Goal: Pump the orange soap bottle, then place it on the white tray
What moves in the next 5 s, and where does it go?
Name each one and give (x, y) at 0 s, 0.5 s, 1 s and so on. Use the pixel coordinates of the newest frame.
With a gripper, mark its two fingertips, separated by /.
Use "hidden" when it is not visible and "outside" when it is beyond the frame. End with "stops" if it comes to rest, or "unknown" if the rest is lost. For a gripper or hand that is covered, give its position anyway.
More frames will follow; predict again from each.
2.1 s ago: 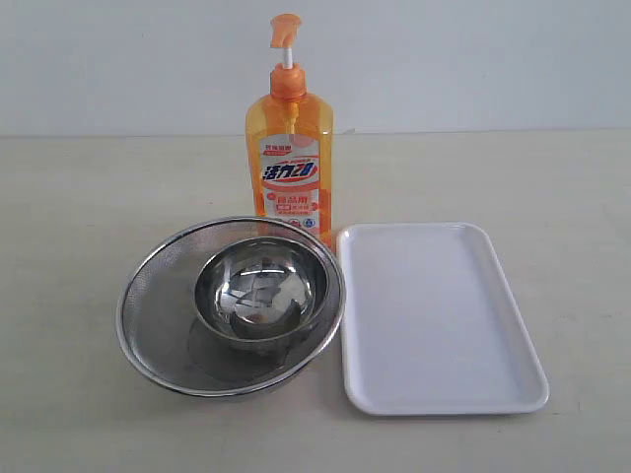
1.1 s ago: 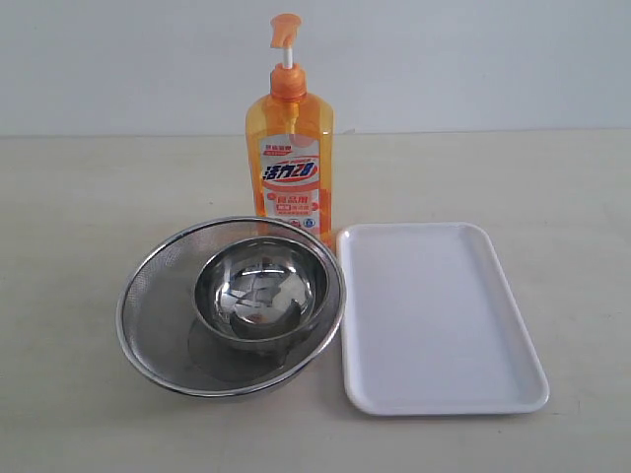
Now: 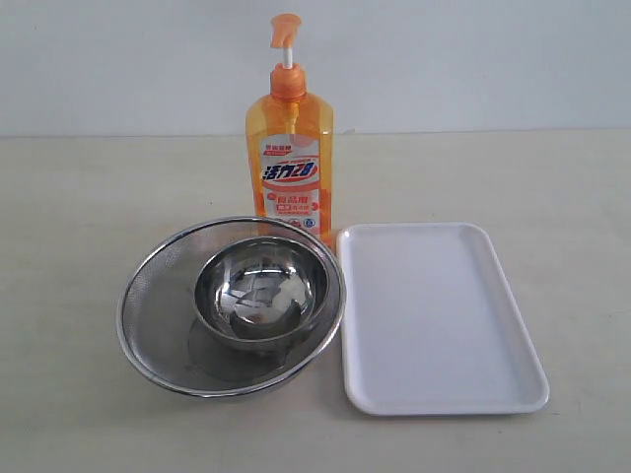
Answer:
small steel bowl: (261, 294) (261, 294) (261, 294) (261, 294) (261, 294) (261, 294) (261, 294) (261, 294) (254, 295) (230, 299) (221, 300)
robot's left gripper: outside outside outside (52, 112)/(56, 115) (174, 99)/(177, 102) (187, 119)/(189, 121) (210, 124)/(212, 126) (213, 129)/(215, 130) (190, 122)/(236, 147) (193, 125)/(238, 151) (199, 127)/(241, 155)
robot's right gripper: outside (542, 157)/(542, 157) (404, 183)/(404, 183) (290, 247)/(290, 247) (251, 260)/(251, 260) (225, 274)/(225, 274) (218, 296)/(218, 296) (213, 292)/(213, 292) (192, 303)/(192, 303) (158, 304)/(158, 304) (159, 305)/(159, 305)

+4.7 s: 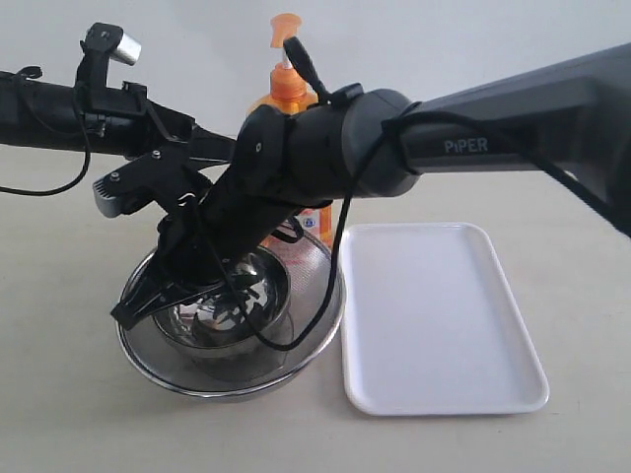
orange soap pump bottle: (289, 158) (289, 158) (289, 158) (289, 158) (293, 158) (301, 161) (286, 127) (272, 94) (229, 41) (89, 99) (13, 171)
robot's left gripper: (194, 125)/(238, 151) (206, 144)/(240, 182) (223, 124)/(248, 177) (270, 119)/(289, 169) (309, 125)/(323, 165) (312, 132)/(323, 161) (313, 131)/(324, 160) (311, 124)/(324, 150) outside/(260, 7) outside outside/(22, 162)
robot's right gripper: (152, 300)/(152, 300) (168, 266)/(168, 266) (294, 148)/(294, 148) (437, 194)/(437, 194) (436, 192)/(436, 192) (436, 192)/(436, 192) (436, 192)/(436, 192) (436, 192)/(436, 192) (424, 169)/(424, 169) (373, 114)/(373, 114) (279, 90)/(279, 90)

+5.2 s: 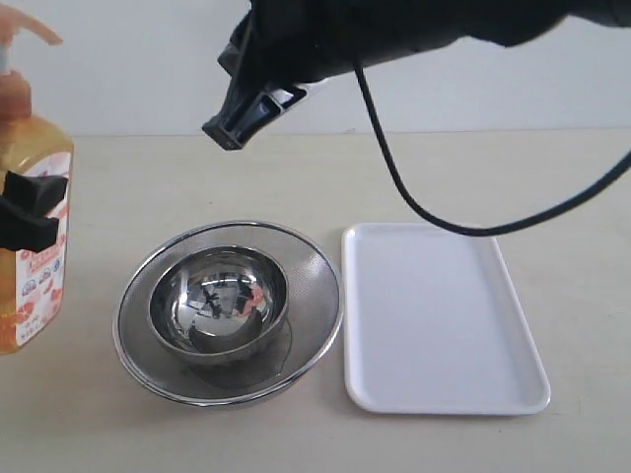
orange soap pump bottle: (20, 209) (51, 234) (64, 244) (64, 245) (64, 246) (64, 247) (64, 247) (67, 247) (67, 246) (74, 247) (72, 247)
robot's left gripper: outside/(55, 180) (26, 186)/(98, 209) (40, 201)/(110, 222) (42, 200)/(111, 223) (41, 200)/(111, 223) (42, 200)/(111, 223) (42, 200)/(112, 223) (47, 200)/(116, 225) (47, 200)/(116, 225) (55, 200)/(123, 227) (54, 201)/(121, 226)
robot's right gripper: (228, 64)/(228, 64) (144, 15)/(144, 15) (71, 58)/(71, 58) (28, 77)/(28, 77) (31, 98)/(31, 98) (40, 118)/(40, 118) (39, 114)/(39, 114) (67, 83)/(67, 83) (56, 41)/(56, 41) (54, 72)/(54, 72) (48, 100)/(48, 100)

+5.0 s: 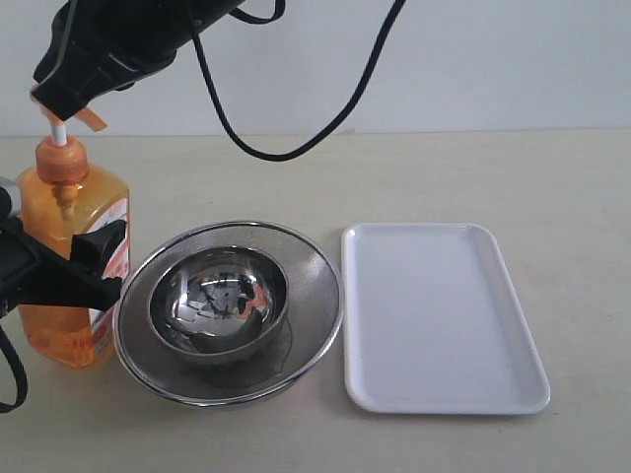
orange soap pump bottle: (72, 247) (72, 248) (75, 247) (75, 189) (74, 131) (103, 93) (251, 142) (398, 190) (462, 220) (466, 223) (466, 223)
robot's left gripper: (54, 201)/(121, 226) (53, 202)/(121, 226) (55, 202)/(122, 228) (28, 200)/(100, 223) outside/(37, 111) outside/(156, 3) (343, 32)/(408, 75) (450, 130)/(508, 165) (453, 176)/(505, 213) (456, 163)/(532, 216) (456, 70)/(541, 137)
robot's right gripper: (48, 100)/(48, 100) (44, 124)/(44, 124) (54, 89)/(54, 89) outside (362, 64)/(362, 64) (444, 129)/(444, 129) outside outside outside stops

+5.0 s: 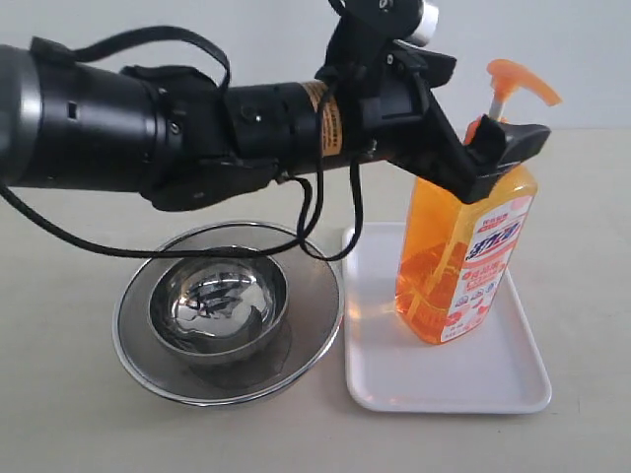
robot's left gripper: (456, 70)/(541, 137) (351, 140)/(355, 144) (379, 169)/(382, 172) (409, 170)/(411, 172) (431, 209)/(433, 212) (436, 208)/(438, 212) (321, 99)/(324, 102) (104, 117)/(109, 120) outside stops
robot's right gripper: outside outside (545, 254)/(545, 254) (526, 221)/(526, 221) (522, 202)/(522, 202) (520, 207)/(520, 207) outside outside outside outside outside

